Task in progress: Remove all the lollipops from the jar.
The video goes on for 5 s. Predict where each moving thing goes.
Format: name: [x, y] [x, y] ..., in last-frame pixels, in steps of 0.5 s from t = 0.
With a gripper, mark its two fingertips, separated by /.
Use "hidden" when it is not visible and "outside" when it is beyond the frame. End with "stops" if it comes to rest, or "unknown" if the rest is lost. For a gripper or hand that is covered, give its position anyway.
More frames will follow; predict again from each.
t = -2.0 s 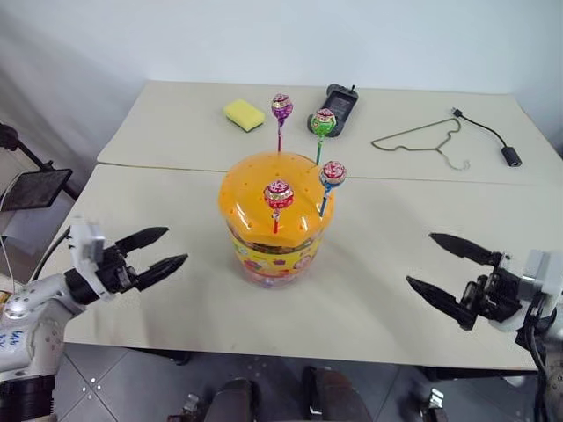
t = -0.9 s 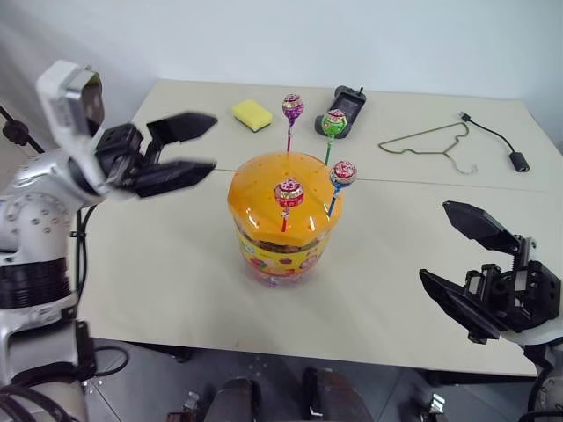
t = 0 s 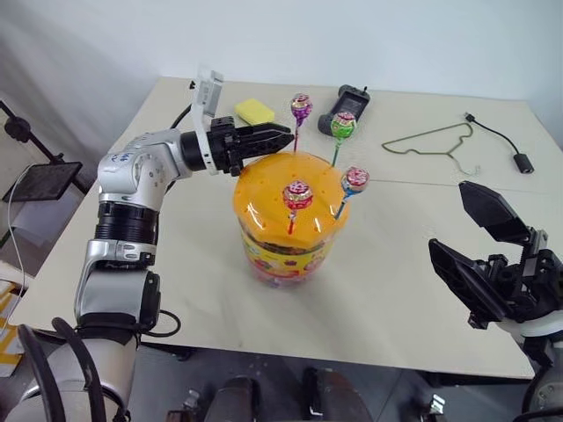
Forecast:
purple lollipop: [300, 119] [305, 120] [302, 121] [304, 115] [232, 143] [165, 233] [169, 276] [172, 282] stops
blue lollipop: [352, 188] [360, 191] [359, 188] [362, 189] [350, 188] [361, 188] [358, 187] [352, 186] [355, 186] [465, 180] [453, 242]
red lollipop: [296, 202] [306, 208] [304, 207] [309, 206] [300, 206] [311, 206] [306, 205] [301, 204] [304, 205] [308, 208] [303, 204]
left gripper: [291, 130]/[295, 137] [294, 132]/[296, 142] [295, 132]/[296, 146] [303, 129]/[305, 135] [233, 155]/[235, 159] [163, 239]/[166, 243] [154, 232]/[166, 254] [176, 185]/[170, 218] [187, 177]/[177, 213] [216, 204]/[201, 258] [209, 196]/[198, 251]
right gripper: [460, 183]/[430, 240] [454, 180]/[424, 237] [449, 180]/[419, 237] [454, 178]/[426, 232] [422, 199]/[406, 264] [386, 231]/[383, 296] [398, 213]/[388, 270] [358, 190]/[345, 246] [325, 187]/[321, 205] [442, 185]/[440, 188] [457, 232]/[448, 246]

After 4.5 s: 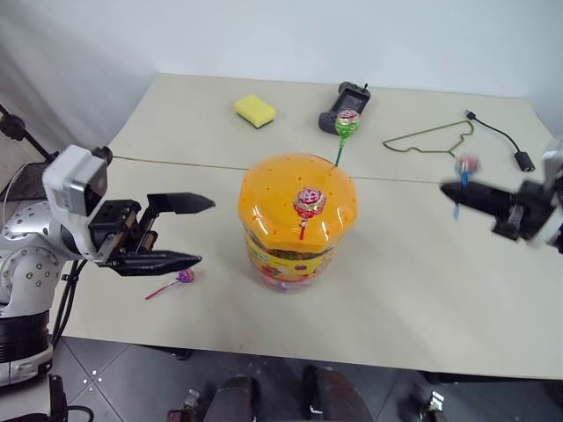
blue lollipop: [465, 180] [453, 242] [442, 261] [443, 259] [446, 259] [445, 258] [438, 254] [439, 255] [442, 258] [438, 255] [437, 255]
green lollipop: [346, 132] [338, 131] [336, 129] [342, 127] [369, 107] [500, 229] [484, 273] [466, 275] [469, 278] [464, 275] [463, 275]
red lollipop: [308, 208] [303, 204] [301, 203] [303, 204] [310, 206] [308, 207] [297, 203] [298, 203] [304, 205] [291, 199] [313, 153]
left gripper: [216, 204]/[201, 258] [209, 196]/[198, 251] [206, 169]/[200, 220] [211, 159]/[207, 202] [216, 148]/[213, 186] [236, 207]/[223, 263] [236, 217]/[223, 275] [186, 186]/[177, 229] [184, 205]/[177, 245] [177, 201]/[173, 242] [172, 196]/[169, 240]
right gripper: [442, 185]/[440, 188] [457, 232]/[448, 246] [421, 209]/[413, 225] [370, 170]/[364, 179] [349, 125]/[347, 128] [490, 236]/[488, 238] [495, 278]/[486, 290] [402, 197]/[395, 238] [310, 210]/[310, 260] [291, 211]/[290, 237] [300, 176]/[297, 183]

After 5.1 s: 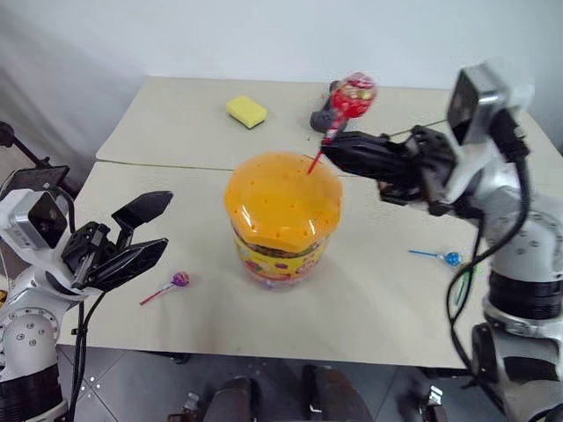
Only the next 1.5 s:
red lollipop: [347, 111] [486, 235] [486, 280] [493, 284]
left gripper: [173, 193]/[168, 240] [219, 228]/[210, 290] [211, 230]/[203, 288] [179, 220]/[195, 256]
right gripper: [324, 141]/[320, 148] [491, 244]/[488, 248] [502, 274]/[497, 288] [426, 229]/[418, 272]

